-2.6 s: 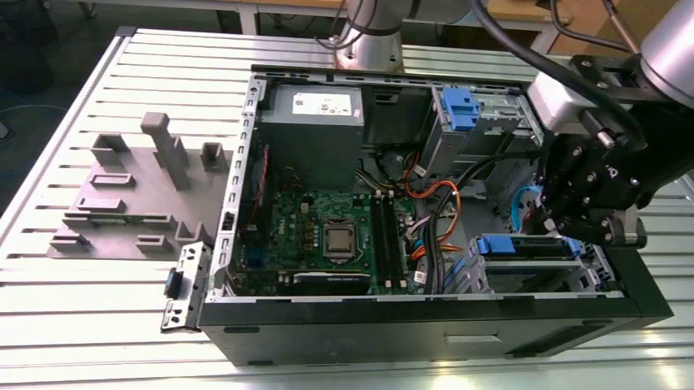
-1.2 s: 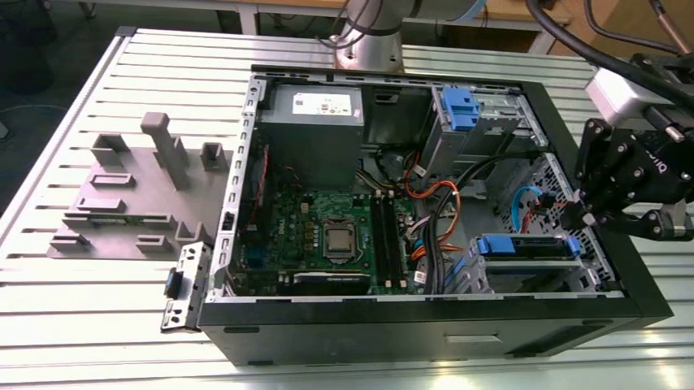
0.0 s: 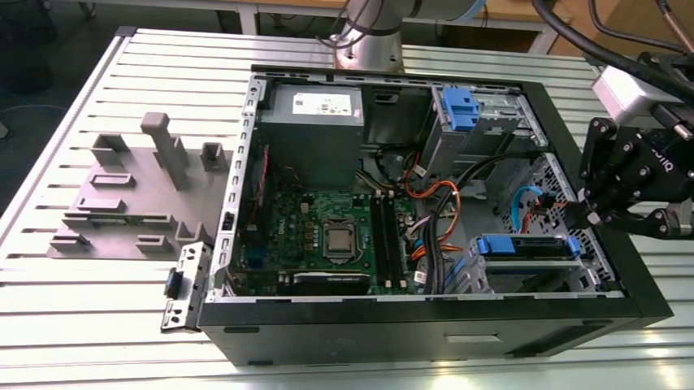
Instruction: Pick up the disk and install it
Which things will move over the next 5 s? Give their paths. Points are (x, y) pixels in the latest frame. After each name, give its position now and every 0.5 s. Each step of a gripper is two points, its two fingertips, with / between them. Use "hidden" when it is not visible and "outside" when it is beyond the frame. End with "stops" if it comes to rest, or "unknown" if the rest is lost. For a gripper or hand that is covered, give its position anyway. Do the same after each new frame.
gripper: (576, 222)/(576, 223) (581, 217)/(582, 217) (584, 216)/(584, 217) (582, 214)/(582, 214) (579, 209)/(580, 210) (583, 216)/(583, 216) (589, 225)/(590, 225) stops

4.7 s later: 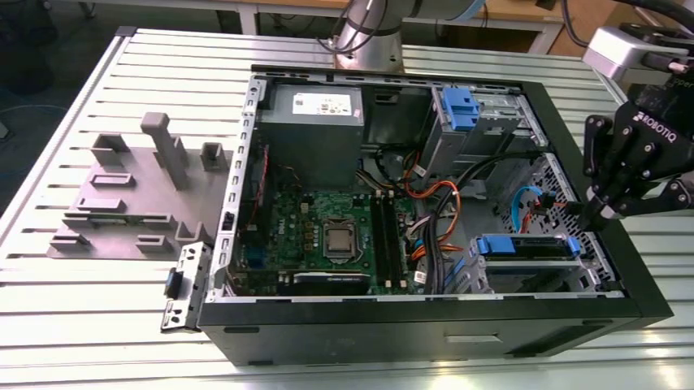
gripper: (589, 226)/(589, 227) (585, 228)/(586, 228) (581, 225)/(581, 225) (576, 215)/(576, 215) (574, 211)/(574, 211) (574, 211)/(575, 211) (574, 210)/(575, 210) (574, 207)/(574, 208) (571, 203)/(571, 204) stops

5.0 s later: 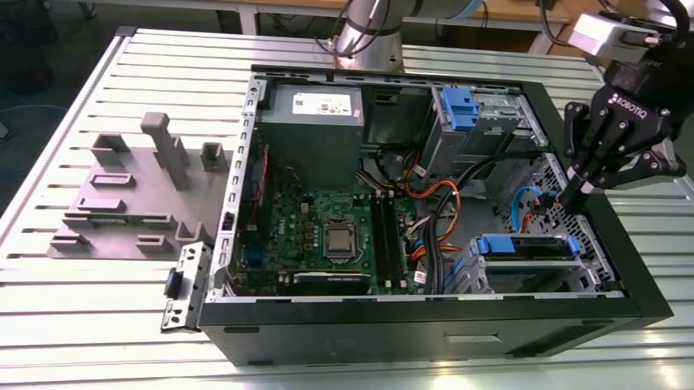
gripper: (569, 204)/(570, 204) (568, 202)/(569, 202) (568, 201)/(569, 202) (563, 194)/(577, 209) (564, 193)/(582, 212) (565, 194)/(583, 213) (564, 196)/(583, 214) (564, 198)/(581, 215) (568, 204)/(574, 211) stops

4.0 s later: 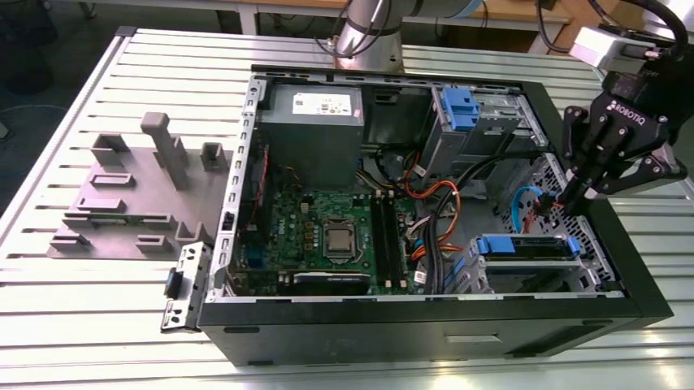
black SATA power connector with coloured wires: (566, 207) (564, 207) (561, 208) (559, 208) (557, 209) (555, 212) (556, 217) stops
gripper: (568, 204)/(574, 211) (569, 205)/(573, 209) (570, 204)/(574, 208) (565, 204)/(569, 208) (561, 207)/(565, 211) (560, 212)/(564, 216) (563, 218)/(567, 223) stops

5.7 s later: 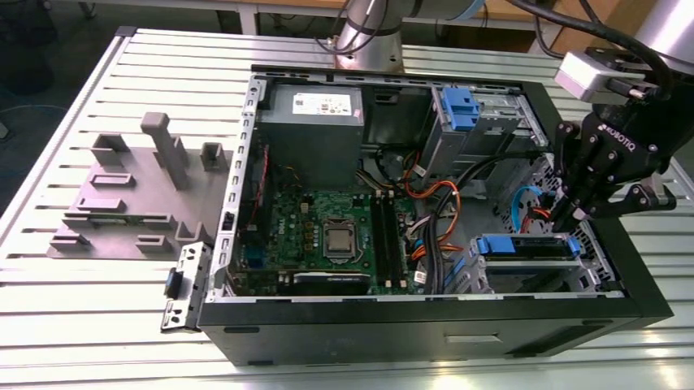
gripper: (559, 221)/(563, 226) (558, 221)/(561, 226) (559, 226)/(562, 231) (554, 228)/(558, 233) (552, 228)/(556, 233) (551, 228)/(554, 233) (551, 230)/(554, 236) stops

